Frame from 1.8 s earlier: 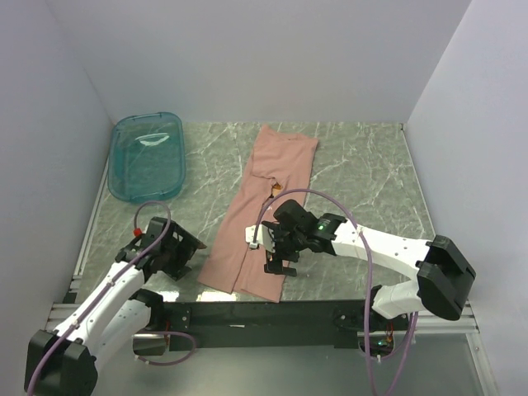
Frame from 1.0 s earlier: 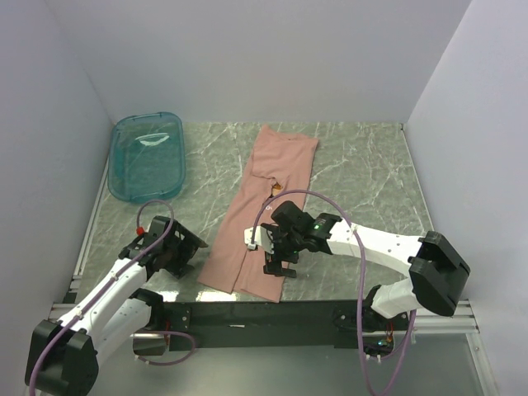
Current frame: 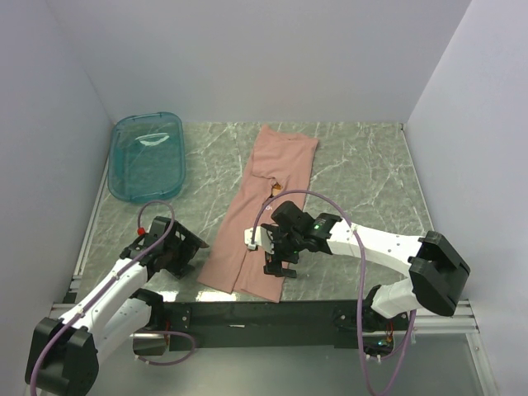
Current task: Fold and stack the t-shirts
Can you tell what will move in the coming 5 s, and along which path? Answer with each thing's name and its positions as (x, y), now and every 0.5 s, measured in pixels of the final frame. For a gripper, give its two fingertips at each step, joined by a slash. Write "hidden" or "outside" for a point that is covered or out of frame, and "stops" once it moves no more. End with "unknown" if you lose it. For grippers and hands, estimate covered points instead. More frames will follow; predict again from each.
robot's left gripper: (193, 266)/(207, 246) (198, 262)/(210, 243) (190, 264)/(205, 244) (191, 278)/(204, 258) (198, 297)/(214, 279) (209, 287)/(218, 273) (214, 281)/(215, 279) (215, 280)/(215, 279) (214, 280)/(214, 280) (214, 280)/(215, 280) (221, 268)/(221, 268)
robot's right gripper: (275, 275)/(273, 248) (275, 276)/(273, 248) (273, 283)/(267, 256) (266, 289)/(260, 260) (270, 291)/(265, 263) (270, 295)/(263, 266) (269, 306)/(260, 280) (267, 301)/(262, 286) (265, 299)/(262, 291) (265, 295)/(265, 292) (268, 283)/(268, 283)

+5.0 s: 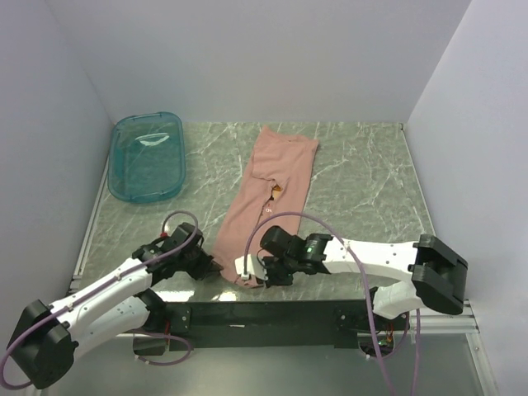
dusty pink t-shirt: (266, 209) (270, 199) (271, 190) (271, 185) (271, 183) (271, 183) (271, 183) (272, 182) (274, 182) (276, 184) (276, 198)
robot's left gripper: (221, 268)/(221, 268) (232, 238)/(232, 238) (250, 188)/(250, 188) (254, 175)/(254, 174) (252, 176)/(253, 175) (235, 166)/(249, 154) (226, 244)/(240, 229) (233, 228)/(242, 216) (237, 220)/(239, 218) (238, 219)/(238, 219) (236, 233)/(236, 233)
robot's right gripper: (268, 283)/(268, 283) (279, 250)/(279, 250) (288, 205)/(288, 205) (293, 190)/(293, 190) (293, 188)/(293, 186) (296, 187)/(306, 172) (286, 250)/(290, 229) (285, 241)/(291, 223) (285, 235)/(287, 231) (284, 237)/(284, 237) (286, 252)/(286, 252)

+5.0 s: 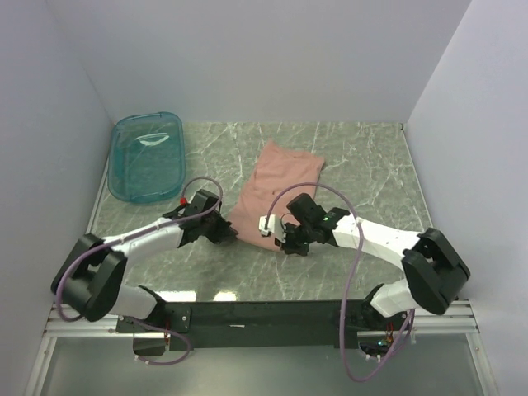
dusty pink t-shirt: (276, 198) (278, 212) (282, 203) (286, 192) (290, 181) (291, 178) (292, 178) (292, 177) (292, 177) (292, 177) (323, 174)
robot's left gripper: (236, 233)/(236, 233) (237, 244)/(237, 244) (252, 195)/(252, 195) (276, 155)/(276, 155) (287, 146)/(287, 146) (288, 146)/(291, 143) (254, 129)/(268, 120) (204, 179)/(226, 172) (183, 216)/(202, 206) (183, 221)/(202, 210) (182, 223)/(201, 211)
robot's right gripper: (286, 252)/(286, 252) (291, 266)/(291, 266) (301, 219)/(301, 219) (314, 183)/(314, 183) (320, 178)/(320, 178) (324, 176)/(326, 175) (329, 162)/(338, 157) (311, 182)/(319, 179) (322, 180)/(339, 179) (321, 182)/(329, 184) (357, 175)/(357, 175)

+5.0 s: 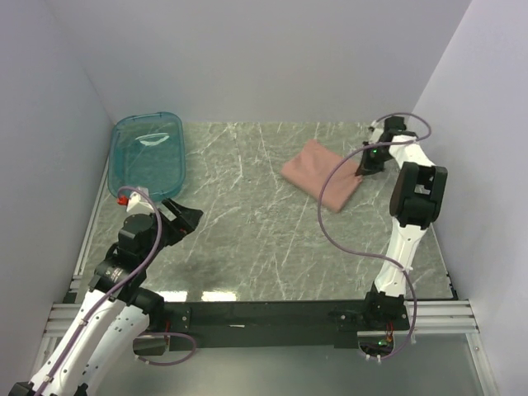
dusty pink t-shirt: (323, 174) (369, 172) (370, 172) (370, 172) (370, 172) (370, 172) (370, 172) (371, 169) (378, 157) stops
robot's left gripper: (183, 223)/(201, 211) (185, 223)/(203, 211) (178, 219)/(198, 207) (165, 220)/(187, 205) (160, 223)/(182, 209) (160, 223)/(182, 208) (160, 223)/(183, 208) (159, 223)/(182, 208) (160, 224)/(183, 208) (161, 218)/(184, 203) (159, 217)/(181, 202)
robot's right gripper: (357, 175)/(357, 175) (402, 176)/(410, 175) (387, 172)/(402, 168) (327, 207)/(334, 198) (333, 194)/(344, 185) (346, 176)/(358, 168) (344, 182)/(354, 175) (350, 171)/(351, 170) (359, 153)/(362, 152) (351, 156)/(366, 151) (337, 154)/(348, 147)

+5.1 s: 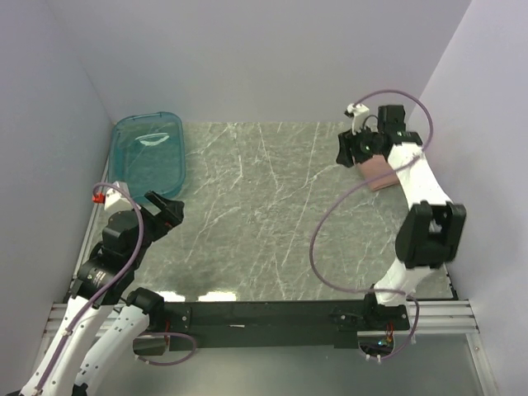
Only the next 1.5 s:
robot's left gripper: (158, 217)/(181, 202) (156, 204)/(181, 189) (141, 200)/(167, 185) (140, 200)/(167, 186)
robot's right gripper: (337, 161)/(350, 154) (368, 163)/(397, 162) (376, 166)/(404, 173) (376, 166)/(404, 172)

